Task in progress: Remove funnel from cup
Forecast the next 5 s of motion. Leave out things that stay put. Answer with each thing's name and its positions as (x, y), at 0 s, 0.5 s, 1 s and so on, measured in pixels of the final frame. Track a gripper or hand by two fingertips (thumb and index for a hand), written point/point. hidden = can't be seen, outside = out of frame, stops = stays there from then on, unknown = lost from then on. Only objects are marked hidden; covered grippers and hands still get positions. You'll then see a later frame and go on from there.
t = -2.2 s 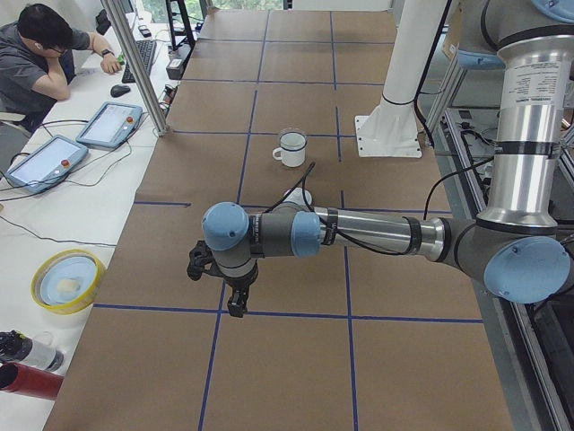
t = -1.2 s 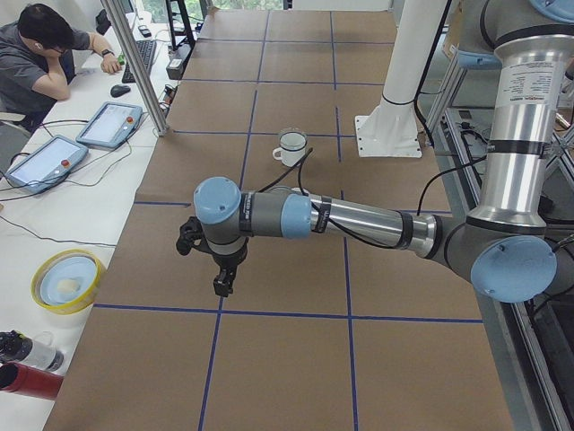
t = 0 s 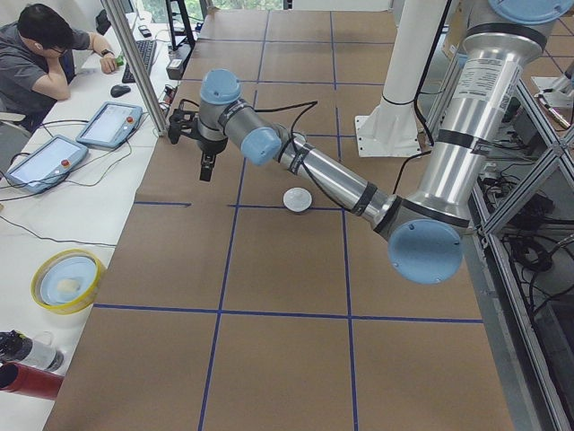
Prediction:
clear glass funnel: (292, 140) (292, 140) (292, 140) (292, 140) (292, 140) (292, 140) (290, 139) (289, 130) (280, 125) (251, 132) (221, 139)
person's left-side hand: (48, 50)/(54, 47) (48, 50)/(54, 47) (48, 50)/(54, 47) (48, 50)/(54, 46) (48, 47)/(57, 41) (47, 44)/(57, 36) (45, 42)/(53, 31) (47, 42)/(54, 32) (49, 41)/(54, 33) stops
robot's left gripper: (218, 170)/(221, 145) (256, 137)/(253, 118) (278, 128)/(273, 113) (285, 137)/(281, 125) (285, 135)/(283, 129) (286, 135)/(285, 130) (287, 132)/(287, 132) (293, 121)/(292, 120) (282, 112)/(281, 111) (244, 97)/(244, 96) (209, 111)/(209, 110)

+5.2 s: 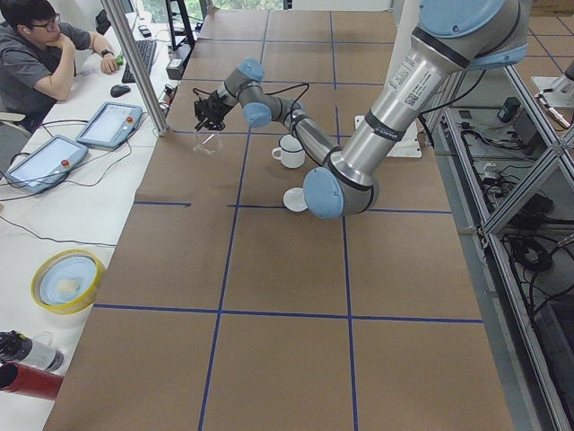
clear glass funnel: (207, 143) (194, 163) (195, 169) (197, 174) stops
person's left-side hand: (52, 43)/(59, 34) (51, 41)/(58, 32) (50, 40)/(55, 28) (49, 38)/(52, 25) (49, 36)/(49, 22) (49, 37)/(51, 24) (50, 38)/(52, 27) (50, 38)/(51, 26) (50, 37)/(51, 24) stops
robot's left gripper: (199, 129)/(198, 128) (185, 154)/(184, 154) (187, 165)/(187, 165) (192, 167)/(191, 166) (201, 165)/(189, 149) (212, 154)/(200, 133) (239, 146)/(234, 125) (264, 170)/(261, 150) (294, 194)/(293, 175) (300, 201)/(298, 183) (296, 200)/(294, 183)

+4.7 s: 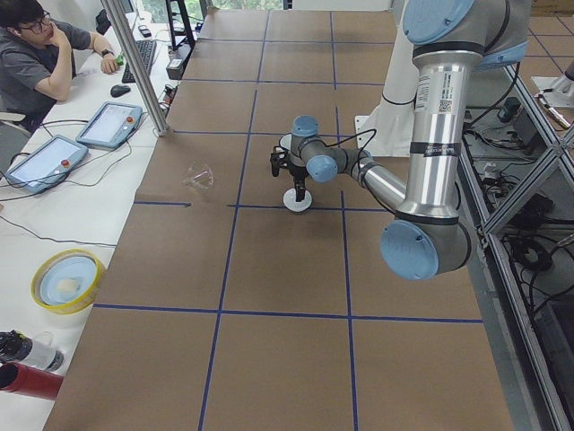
white round lid: (297, 199) (297, 199) (297, 199) (297, 199) (297, 199) (297, 196) (297, 186) (296, 174) (291, 146) (289, 133) (289, 136)
person's left-side hand: (49, 36)/(49, 22) (49, 36)/(49, 22) (49, 36)/(49, 22) (49, 36)/(49, 22) (49, 36)/(49, 22) (49, 36)/(50, 22) (49, 36)/(50, 23) (50, 36)/(52, 23) (60, 34)/(63, 23) (76, 35)/(79, 27) (91, 39)/(95, 33)
robot's left gripper: (298, 201)/(296, 183) (297, 200)/(295, 183) (299, 201)/(297, 184) (299, 202)/(297, 186) (299, 201)/(298, 188) (299, 201)/(298, 189) (298, 194)/(297, 188) (300, 174)/(298, 167) (295, 136)/(293, 130) stops

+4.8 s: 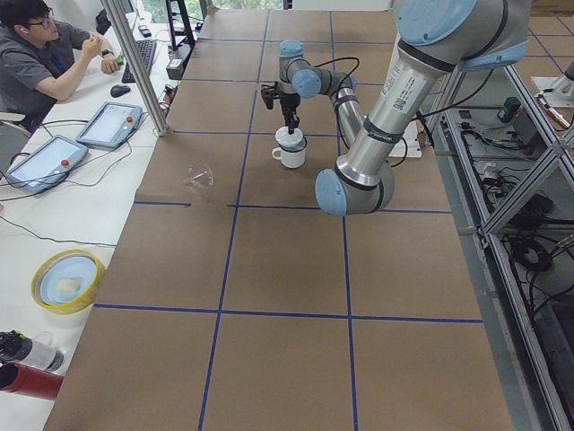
person's left-side hand: (91, 39)/(95, 33) (91, 39)/(95, 33) (91, 39)/(95, 33) (91, 40)/(95, 35) (92, 47)/(97, 43) (94, 54)/(98, 51) (91, 63)/(96, 61) (74, 81)/(78, 83) (58, 97)/(62, 102) (49, 110)/(51, 117) (40, 123)/(39, 131)
person's right-side hand: (103, 69)/(110, 73) (103, 69)/(110, 73) (103, 69)/(110, 73) (103, 69)/(110, 73) (102, 68)/(110, 72) (102, 68)/(109, 72) (98, 61)/(104, 65) (83, 34)/(84, 32) (70, 16)/(68, 9) (64, 20)/(61, 13) (58, 24)/(53, 16)
robot's left gripper: (291, 134)/(288, 129) (293, 137)/(290, 132) (293, 138)/(291, 132) (294, 138)/(291, 133) (294, 139)/(291, 133) (296, 140)/(293, 134) (296, 140)/(293, 135) (298, 138)/(292, 123) (273, 150)/(274, 131) (233, 220)/(243, 196) (246, 301)/(252, 269)

